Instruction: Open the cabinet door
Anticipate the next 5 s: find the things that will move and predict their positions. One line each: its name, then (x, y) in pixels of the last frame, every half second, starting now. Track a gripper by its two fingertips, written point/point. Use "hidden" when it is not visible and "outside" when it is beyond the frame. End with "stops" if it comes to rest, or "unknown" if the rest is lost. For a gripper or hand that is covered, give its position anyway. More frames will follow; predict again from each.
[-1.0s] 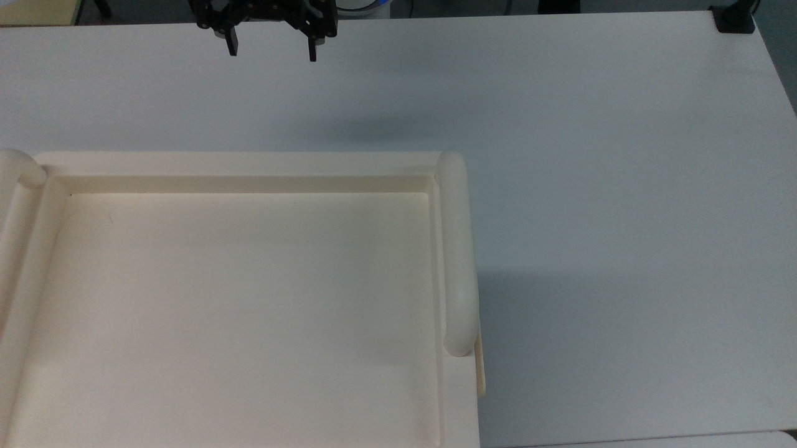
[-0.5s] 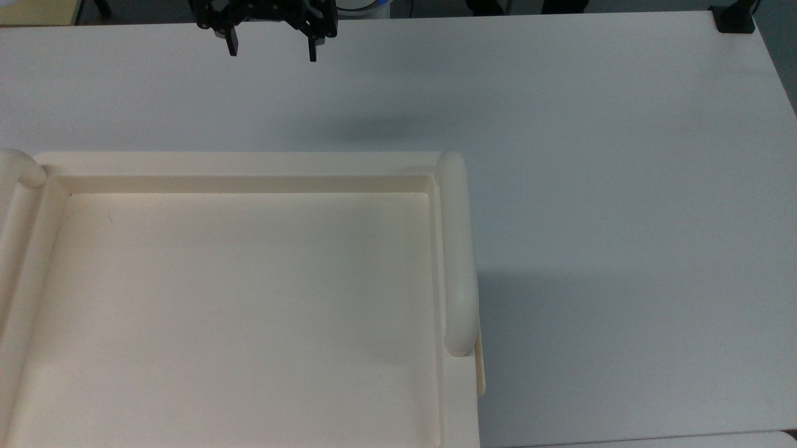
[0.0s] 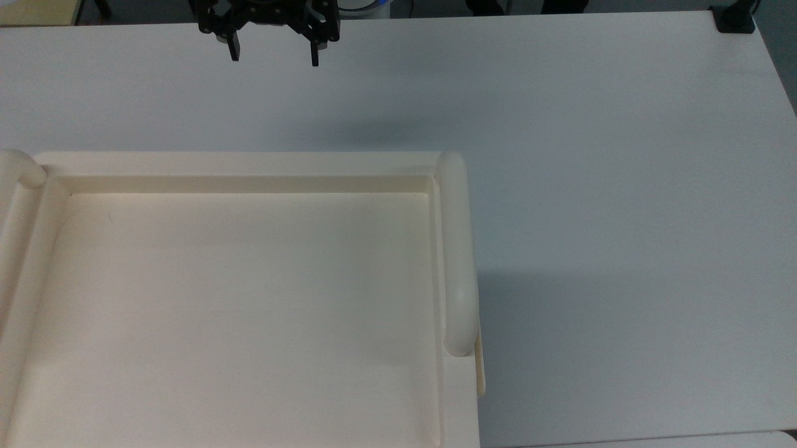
cream plastic cabinet door: hidden hidden hidden hidden hidden hidden hidden hidden (271, 192) (263, 172) (252, 155)
gripper: (244, 58)/(315, 63) (254, 104)/(329, 109) (304, 149)/(387, 155) (329, 176)/(416, 182) (331, 196)/(403, 202) (354, 200)/(410, 204) (365, 205)/(399, 207) (382, 206)/(396, 207) (375, 186)/(391, 187) (310, 116)/(369, 124) (262, 9)/(349, 19)

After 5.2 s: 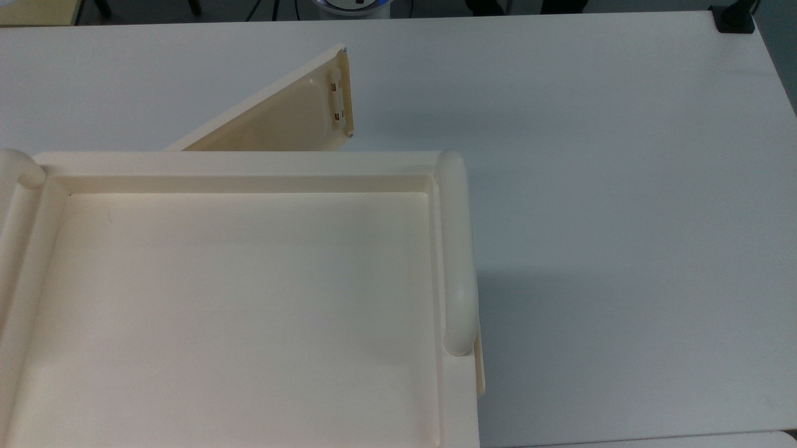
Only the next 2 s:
cream plastic cabinet door: (249, 151) (247, 148) (237, 141) (139, 111) (140, 109)
gripper: outside/(357, 4) (348, 67)/(438, 66) (309, 111)/(391, 112) (259, 84)/(337, 86) (264, 85)/(336, 88)

